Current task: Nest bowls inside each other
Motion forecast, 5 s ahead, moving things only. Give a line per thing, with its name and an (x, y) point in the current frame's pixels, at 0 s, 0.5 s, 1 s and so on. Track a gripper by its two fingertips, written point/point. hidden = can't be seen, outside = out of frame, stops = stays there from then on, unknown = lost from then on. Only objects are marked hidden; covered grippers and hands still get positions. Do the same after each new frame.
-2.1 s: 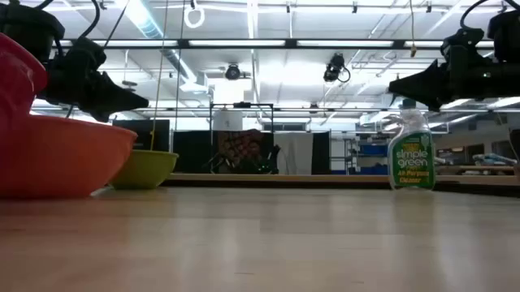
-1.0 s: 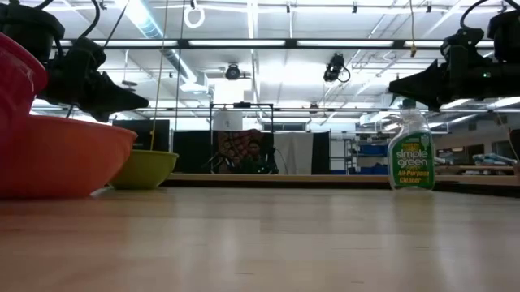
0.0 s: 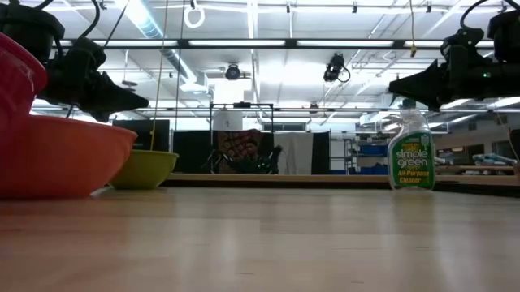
robot's left gripper: (146, 109)/(146, 109) (147, 67)/(147, 67) outside outside (136, 10)/(136, 10) (131, 55)/(132, 52) (127, 91)/(129, 82) (116, 111)/(119, 101) (112, 109)/(114, 100) (106, 106)/(108, 99) (110, 138)/(110, 132)
robot's right gripper: (388, 87)/(388, 89) (388, 87)/(388, 89) (393, 59)/(393, 64) (363, 7)/(362, 15) outside/(268, 5) outside (192, 32)/(193, 40) (192, 48)/(194, 56) (175, 58)/(179, 65) (144, 92)/(150, 98) (149, 125)/(155, 130)

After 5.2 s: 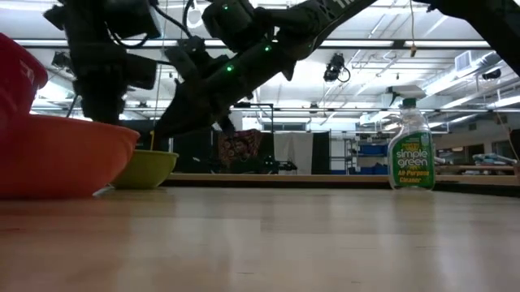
orange bowl: (58, 155) (73, 154) (79, 153) (83, 150) (90, 141) (98, 132) (129, 140) (161, 145) (173, 144) (185, 144) (201, 147)
large red bowl: (15, 89) (15, 89) (15, 89) (15, 89) (11, 81) (4, 64) (2, 62) (2, 62) (2, 62) (3, 63) (41, 97)
robot's left gripper: (120, 150)/(120, 146) (151, 132)/(152, 126) (130, 101)/(130, 92) (135, 42)/(133, 30) (117, 41)/(114, 29) (116, 14)/outside outside outside outside outside outside
robot's right gripper: (158, 129)/(164, 134) (188, 114)/(193, 118) (173, 112)/(185, 121) (158, 139)/(177, 148) (166, 151)/(179, 158) (175, 149)/(176, 150) (195, 131)/(196, 131) (219, 123)/(220, 123) (220, 115)/(220, 115) (227, 118)/(228, 118) (236, 117)/(236, 117)

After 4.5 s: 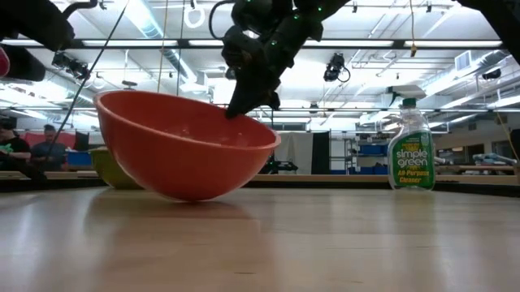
orange bowl: (185, 144) (201, 147) (219, 96) (230, 56) (227, 43) (133, 9) hidden hidden hidden hidden hidden
large red bowl: (3, 63) (41, 97) (55, 106) (67, 112) (70, 112) (70, 112) (70, 112) (75, 111) (82, 110) stops
robot's left gripper: outside outside outside (24, 133)/(26, 133) (47, 92)/(48, 83) outside outside outside outside outside (97, 21)/(93, 3)
robot's right gripper: (227, 118)/(228, 118) (236, 117)/(236, 117) (252, 95)/(252, 96) (253, 63)/(254, 65) (247, 51)/(247, 52) outside (118, 13)/(119, 16) (125, 62)/(126, 65) (129, 69)/(131, 73) (130, 68)/(138, 80) (144, 35)/(151, 47)

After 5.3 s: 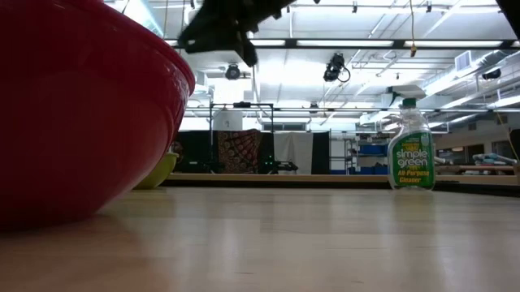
green bowl: (134, 169) (134, 169) (134, 169) (134, 169) (144, 162) (146, 88) (145, 34) hidden hidden hidden hidden
robot's left gripper: (105, 69)/(104, 63) (138, 117)/(140, 116) (141, 146)/(142, 150) (142, 163)/(141, 168) (139, 165)/(139, 166) (122, 105)/(121, 105) outside outside outside outside outside
robot's right gripper: (182, 43)/(187, 52) (199, 37)/(203, 46) (225, 12)/(228, 19) (227, 2)/(230, 9) (230, 1)/(233, 9) (265, 21)/(268, 26) (267, 31)/(271, 36) (264, 24)/(268, 31) (263, 19)/(267, 27) (329, 31)/(327, 40) (462, 88)/(444, 102)

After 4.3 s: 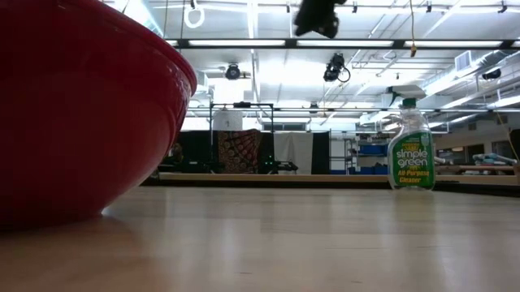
teal bowl: hidden hidden hidden hidden hidden hidden (347, 44) (264, 0) hidden hidden hidden
robot's right gripper: (295, 25)/(296, 34) (409, 62)/(399, 75) outside/(505, 132) outside outside (467, 153)/(467, 154) (309, 49)/(308, 50) outside (104, 45)/(105, 47) (113, 91)/(117, 96) (132, 84)/(144, 102)

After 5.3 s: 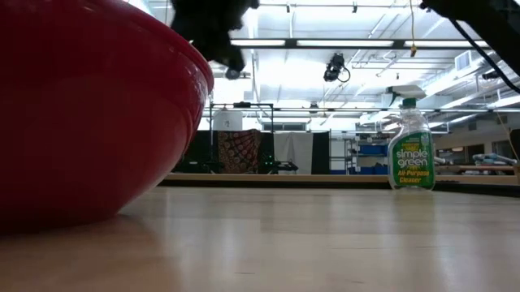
small pink bowl: hidden hidden hidden hidden hidden hidden hidden (445, 15) (284, 6) (140, 11) hidden
robot's right gripper: (166, 54)/(176, 70) (317, 38)/(309, 56) outside/(514, 63) outside outside outside outside (484, 61)/(484, 61) (283, 33)/(283, 34) (136, 30)/(137, 32) (124, 110)/(126, 111)

